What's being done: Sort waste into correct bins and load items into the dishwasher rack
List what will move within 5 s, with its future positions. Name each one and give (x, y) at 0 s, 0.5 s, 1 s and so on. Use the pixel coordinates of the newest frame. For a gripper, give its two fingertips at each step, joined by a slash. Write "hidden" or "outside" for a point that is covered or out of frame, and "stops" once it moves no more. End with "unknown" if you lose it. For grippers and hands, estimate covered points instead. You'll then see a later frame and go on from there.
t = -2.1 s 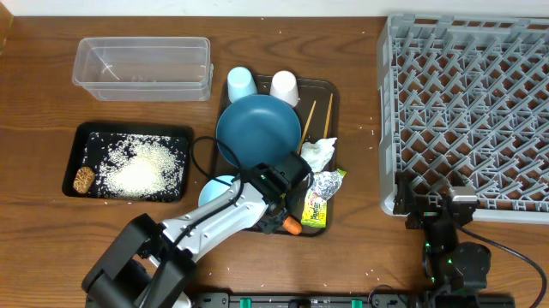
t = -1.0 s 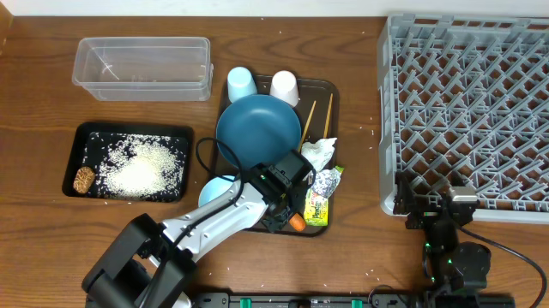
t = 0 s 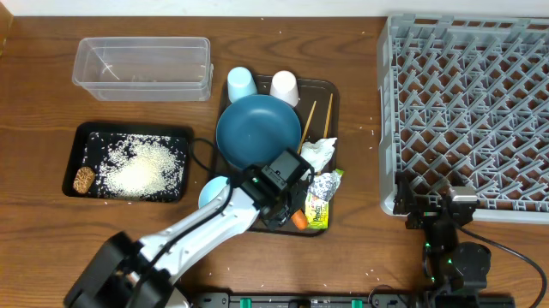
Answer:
orange carrot: (287, 209) (288, 208) (289, 208) (288, 209) (288, 209) (260, 195) (212, 173) (164, 150) (142, 150) (144, 155) (144, 156)
robot's left gripper: (290, 208)/(294, 203) (280, 207)/(288, 200) (285, 213)/(301, 202) (284, 213)/(298, 203) (288, 210)/(294, 205) (287, 211)/(293, 207) (245, 185)/(250, 179) (157, 148)/(160, 141) (134, 155)/(136, 145) (129, 159)/(135, 138) (116, 161)/(122, 134)

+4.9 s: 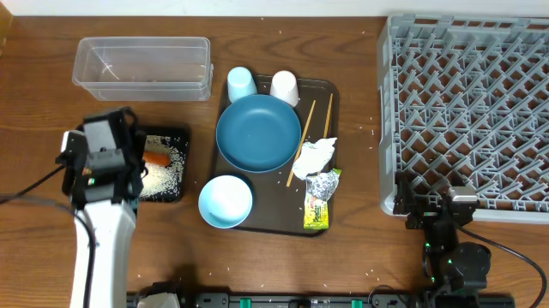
robot's left gripper: (118, 159)/(124, 134) (119, 173)/(127, 142) (161, 166)/(179, 132) (238, 144)/(277, 136) (257, 139)/(299, 141) (266, 139)/(306, 149) (268, 146)/(305, 155) (280, 152)/(318, 158) (300, 166)/(338, 174) (314, 184)/(352, 199) (314, 172)/(353, 179)

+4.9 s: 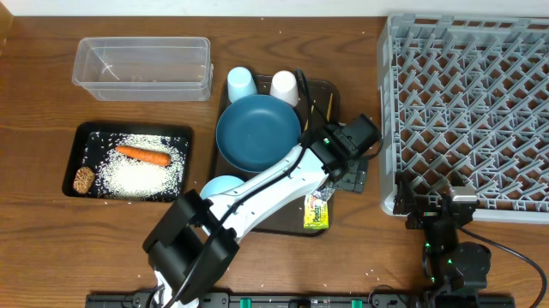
yellow and silver foil wrapper: (320, 198) (320, 198) (320, 198) (320, 198) (318, 198) (315, 195) (285, 141) (200, 51) (146, 36) (138, 50) (153, 59)
robot's left gripper: (315, 170)/(354, 178) (312, 177)/(350, 181) (317, 180)/(345, 182) (325, 183)/(347, 185) (328, 180)/(336, 181) (331, 179)/(332, 179) (320, 137)/(322, 137) (164, 1)/outside (136, 8)/(137, 7) (132, 29)/outside (135, 36)/(157, 2)

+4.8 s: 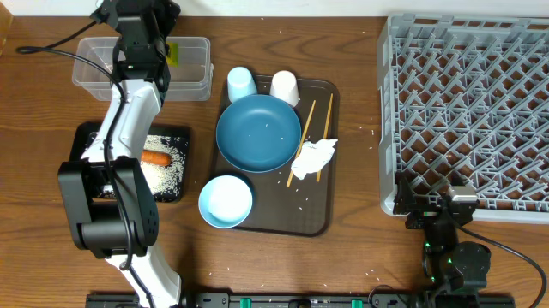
yellow and silver foil wrapper: (153, 56) (154, 63) (155, 70) (156, 74) stops
crumpled white napkin: (313, 158) (313, 158) (313, 158) (313, 158) (313, 158) (313, 158) (313, 158) (313, 158) (313, 158) (314, 158) (330, 148)
robot's left gripper: (134, 27)/outside (135, 48)/(158, 17) (161, 72)/(187, 47) (152, 86)/(175, 59) (241, 92)/(273, 78) (303, 138)/(343, 151) (309, 140)/(346, 153) (319, 136)/(351, 152) (329, 140)/(341, 147) (334, 144)/(335, 144) (341, 110)/(342, 111)

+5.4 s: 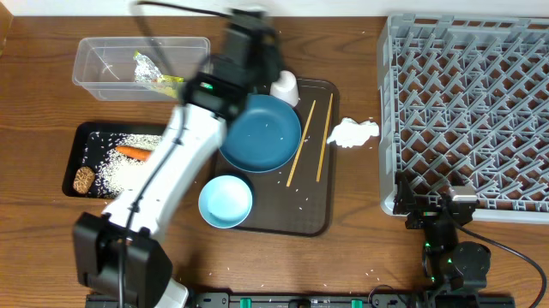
robot's left gripper: (255, 46)/(256, 45) (161, 15)/(162, 14) (131, 45)/(160, 19) (244, 57)/(283, 51) (320, 108)/(356, 124) (336, 111)/(365, 137) (339, 112)/(358, 144) (343, 117)/(358, 151) (351, 125)/(357, 138) (356, 126)/(356, 127) (301, 39)/(302, 39)

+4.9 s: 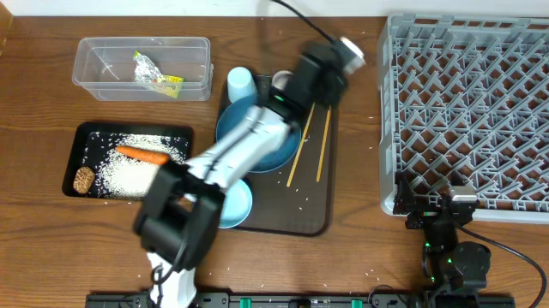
crumpled white napkin: hidden (163, 50) (158, 69) (156, 76) hidden (155, 77) stops
robot's left gripper: (325, 57)/(326, 57) (172, 17)/(173, 17) (125, 37)/(154, 16) (146, 42)/(176, 22) (193, 78)/(227, 65) (253, 109)/(293, 113) (264, 132)/(297, 138) (308, 144)/(339, 161) (313, 148)/(341, 165) (307, 138)/(338, 153) (167, 101)/(210, 90)

